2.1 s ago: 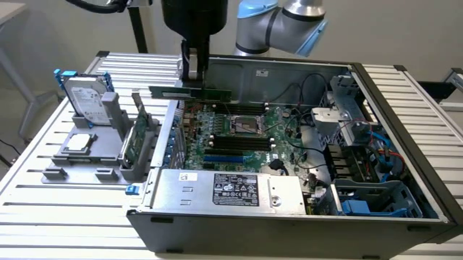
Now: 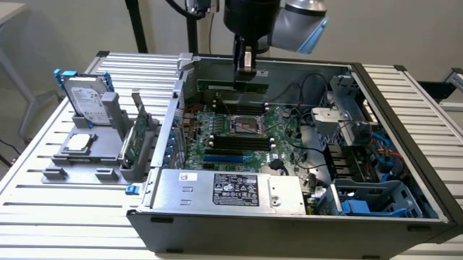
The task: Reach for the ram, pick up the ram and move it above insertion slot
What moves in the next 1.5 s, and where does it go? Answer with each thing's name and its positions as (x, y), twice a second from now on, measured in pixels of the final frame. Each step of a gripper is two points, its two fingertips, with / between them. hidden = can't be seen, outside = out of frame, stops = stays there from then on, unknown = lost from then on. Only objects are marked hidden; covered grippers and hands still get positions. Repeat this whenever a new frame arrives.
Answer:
green RAM stick: (232, 87) (238, 84) (243, 83) (244, 83)
gripper: (242, 88)/(242, 89) (247, 85)/(247, 86) (251, 84)/(251, 85) (253, 84)/(253, 85)

